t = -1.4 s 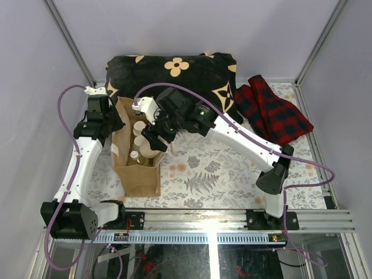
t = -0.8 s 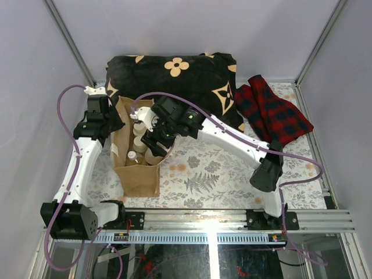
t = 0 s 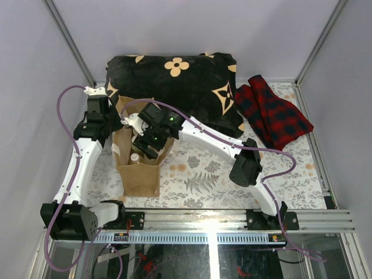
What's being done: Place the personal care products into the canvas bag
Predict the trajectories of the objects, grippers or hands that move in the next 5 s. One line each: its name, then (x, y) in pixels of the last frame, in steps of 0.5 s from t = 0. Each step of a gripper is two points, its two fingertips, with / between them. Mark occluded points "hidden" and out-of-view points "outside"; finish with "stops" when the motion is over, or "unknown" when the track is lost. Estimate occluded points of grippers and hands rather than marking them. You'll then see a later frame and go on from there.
beige bottle with wide cap: (151, 157) (151, 157) (151, 156) (150, 154) (150, 154) (150, 154) (150, 154) (148, 155) (147, 156) (144, 158) (144, 158)
robot's left gripper: (121, 122)/(121, 121) (120, 122)/(121, 122) (121, 122)/(121, 122) (121, 122)/(122, 122) (121, 122)/(121, 122) (120, 122)/(121, 122) (120, 123)/(121, 122) (120, 122)/(121, 122) (120, 122)/(121, 122) (112, 125)/(129, 118) (107, 120)/(128, 112)
robot's right gripper: (149, 157)/(156, 144) (147, 158)/(155, 144) (144, 157)/(153, 140) (146, 139)/(159, 120) (173, 119)/(190, 104) (173, 137)/(188, 124) (171, 138)/(172, 137) (160, 128)/(160, 128) (147, 128)/(147, 128) (140, 129)/(140, 129) (139, 135)/(150, 124)

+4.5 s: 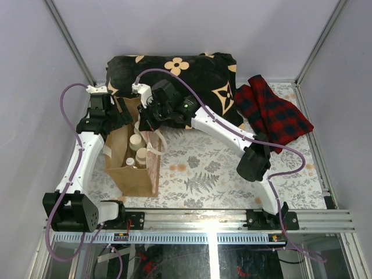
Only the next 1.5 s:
robot's left gripper: (111, 125)/(129, 118) (107, 120)/(128, 111) (93, 101)/(116, 92) (83, 101)/(104, 86)
robot's right gripper: (140, 130)/(140, 130) (140, 136)/(151, 123) (156, 121)/(171, 106) (217, 86)/(239, 80)

